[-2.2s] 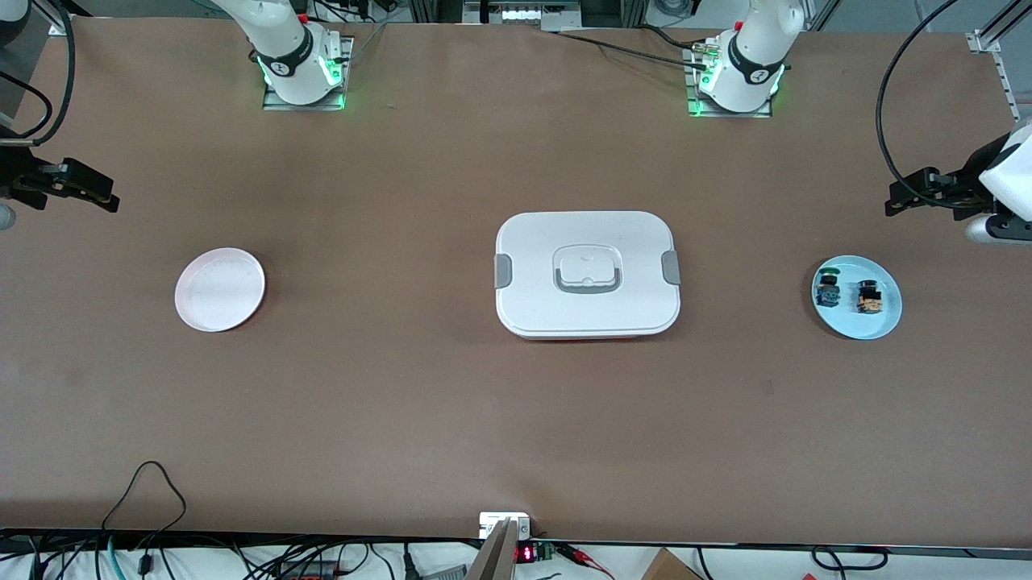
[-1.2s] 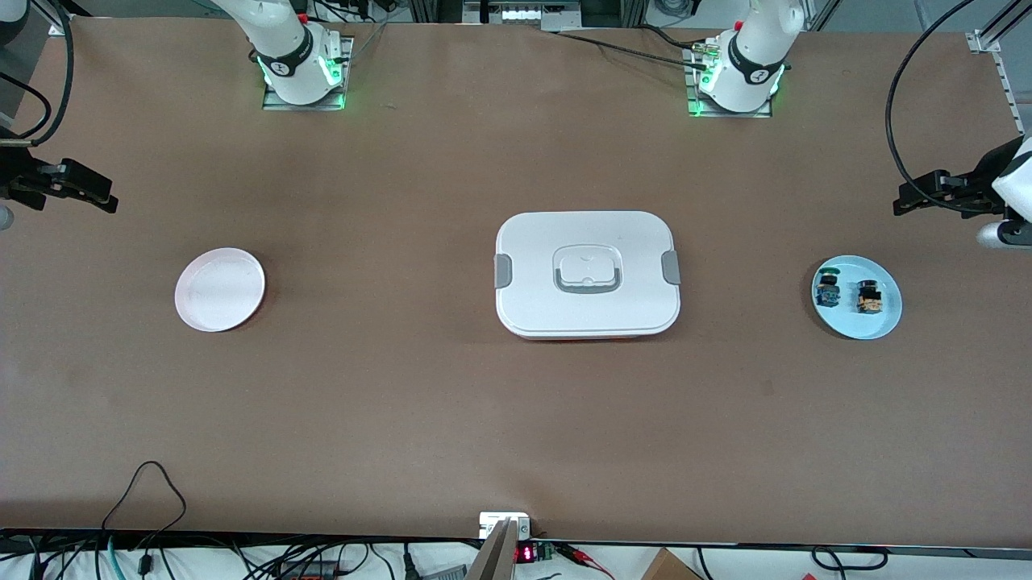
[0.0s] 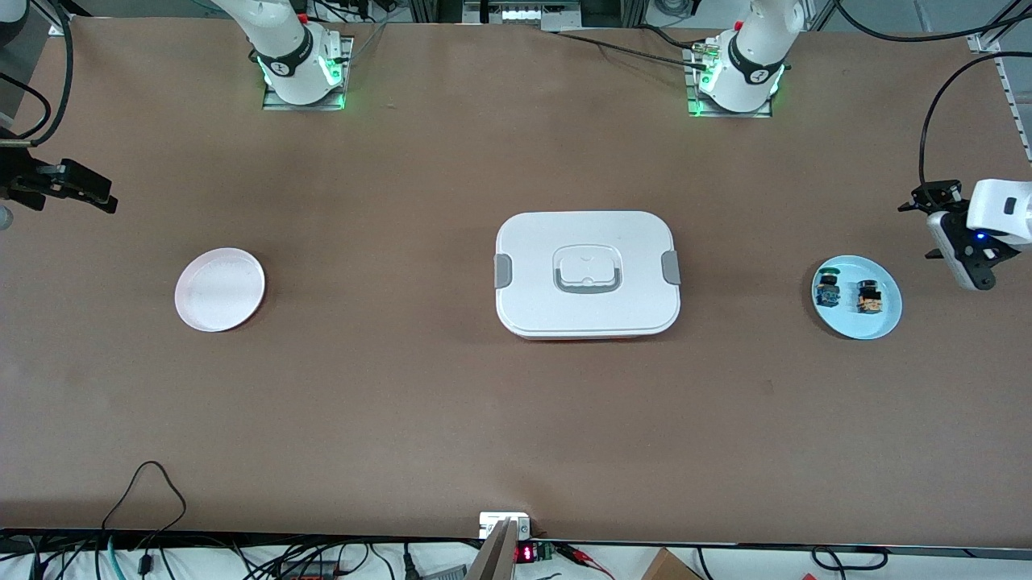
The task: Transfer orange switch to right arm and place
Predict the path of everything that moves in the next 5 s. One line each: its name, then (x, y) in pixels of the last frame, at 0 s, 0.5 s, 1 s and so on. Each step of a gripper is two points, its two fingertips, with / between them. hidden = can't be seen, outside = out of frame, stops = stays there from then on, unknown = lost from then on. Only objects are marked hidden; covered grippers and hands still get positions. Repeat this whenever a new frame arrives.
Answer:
orange and black switch: (869, 296) (869, 296) (869, 296) (869, 296) (869, 296) (869, 296) (870, 295) (871, 293) (824, 290) (727, 272) (654, 241)
robot's left gripper: (903, 210)/(928, 253) (890, 240)/(900, 285) (884, 266)/(890, 308) (879, 273)/(885, 313) (874, 274)/(879, 314) (868, 274)/(874, 313) (860, 284)/(863, 313) (866, 281)/(868, 312) (827, 279)/(825, 315) (715, 253)/(708, 294) (648, 217)/(635, 263)

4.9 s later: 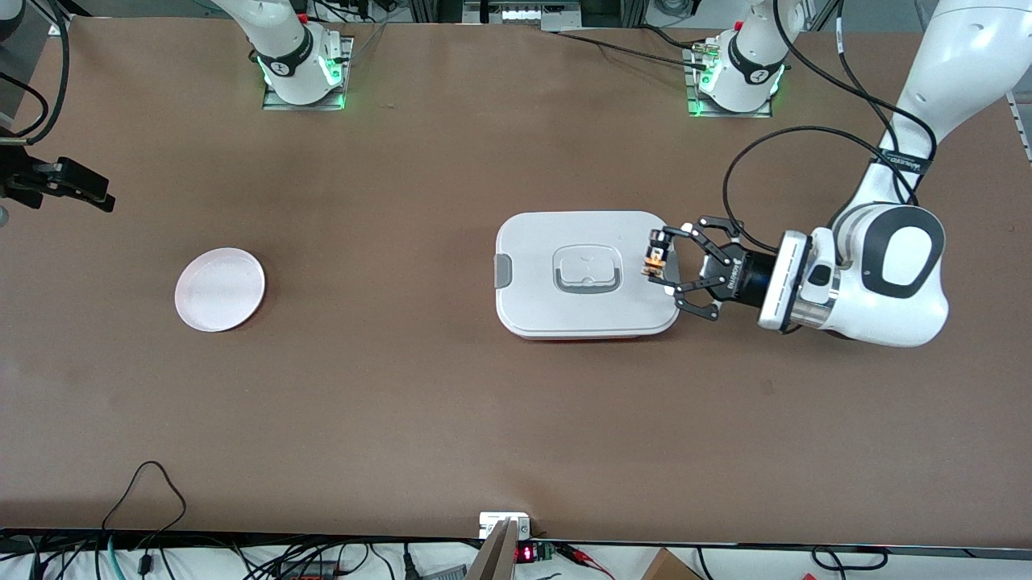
orange and black switch: (656, 255) (646, 209) (622, 164) (612, 154) stops
robot's left gripper: (659, 230)/(647, 273) (655, 179)/(643, 229) (624, 139)/(617, 188) (614, 131)/(608, 178) stops
robot's right gripper: (42, 203)/(108, 206) (71, 209)/(128, 209) (159, 220)/(196, 210) (231, 235)/(250, 219) (337, 227)/(335, 207) (457, 220)/(463, 199) (557, 190)/(569, 168) (587, 183)/(595, 158) (598, 184)/(610, 156) (606, 178)/(619, 148) (609, 176)/(621, 149)

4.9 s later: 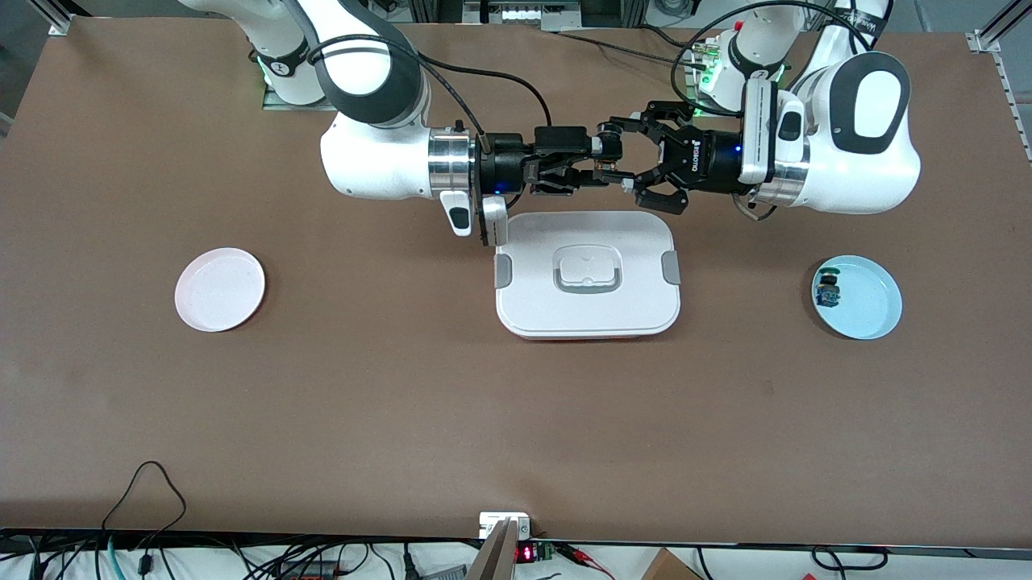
orange and black switch: (608, 150) (608, 150) (609, 150) (611, 150) (606, 152) (575, 164) (497, 186) (400, 204) (341, 211) (269, 224) (215, 252)
robot's left gripper: (608, 127)/(602, 173) (608, 127)/(603, 173) (609, 128)/(604, 174) (614, 122)/(608, 181) (680, 151)/(683, 215) (803, 207)/(818, 266) (885, 254)/(897, 308) (875, 251)/(882, 307) (857, 256)/(867, 317) (932, 249)/(984, 310) (935, 233)/(1009, 277)
robot's right gripper: (609, 176)/(621, 149) (608, 170)/(620, 143) (617, 163)/(623, 149) (620, 160)/(626, 145) (619, 161)/(626, 146) (589, 175)/(594, 159) (509, 197)/(509, 182) (411, 215)/(412, 200) (349, 220)/(356, 205) (257, 230)/(269, 214) (202, 265)/(213, 247)

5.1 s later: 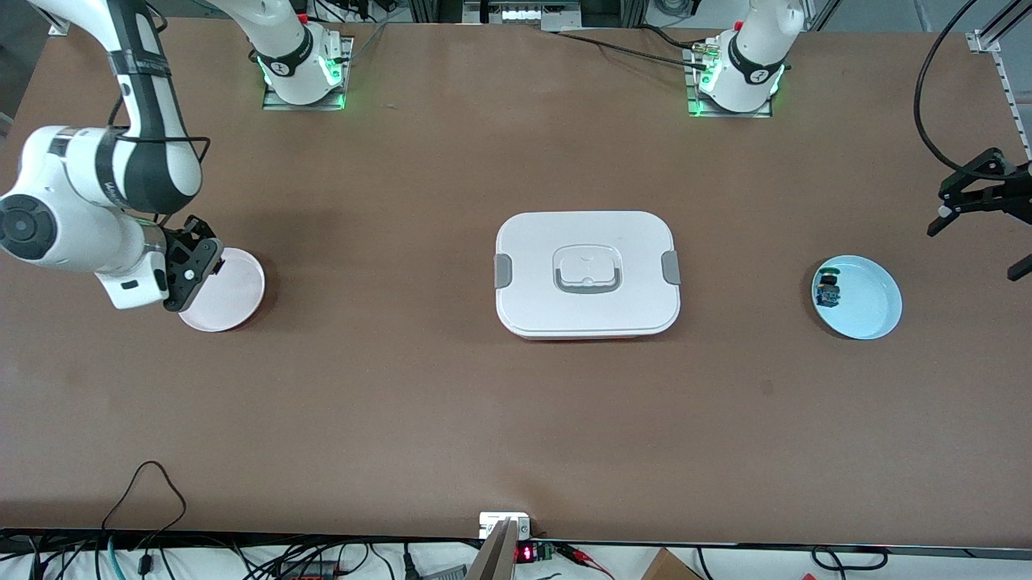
orange and black switch: (206, 256) (205, 270) (210, 279) (215, 283) (223, 286) stops
robot's left gripper: (931, 233)/(1004, 273) (898, 221)/(970, 237) (888, 217)/(959, 226) stops
robot's right gripper: (201, 270)/(212, 252) (196, 283)/(204, 265) (202, 291)/(209, 273) (210, 292)/(216, 275) (219, 296)/(224, 279) (220, 296)/(225, 279) (210, 306)/(221, 269) (184, 311)/(205, 271) (157, 313)/(196, 277) (161, 291)/(207, 271) (155, 254)/(205, 248)

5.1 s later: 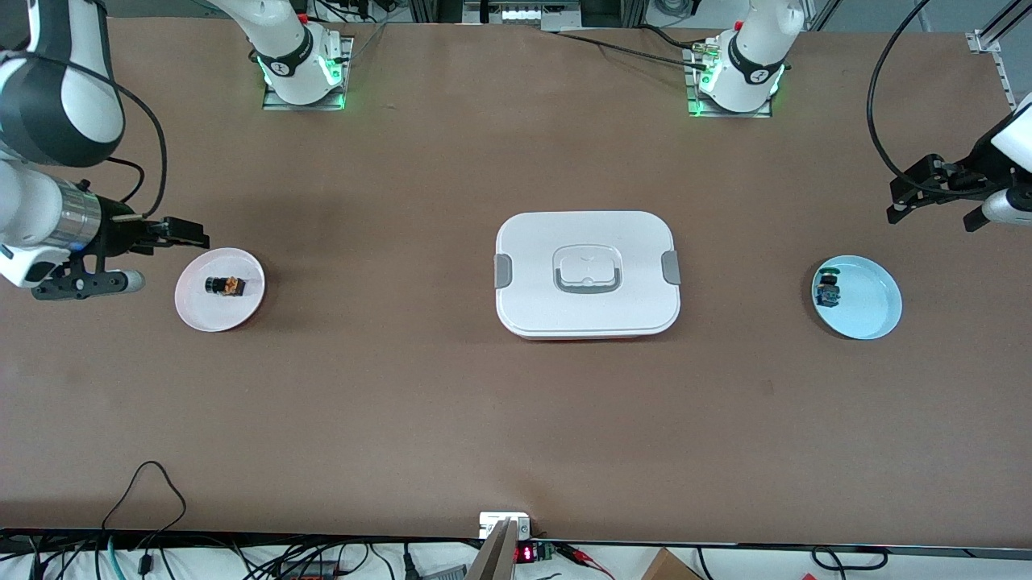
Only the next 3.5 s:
robot's right gripper: (151, 249)/(203, 243) (69, 241)/(134, 242) (77, 238)/(138, 245) (79, 237)/(138, 242) (75, 217)/(136, 221) (59, 216)/(121, 221) (44, 206)/(109, 210) (41, 202)/(106, 206)

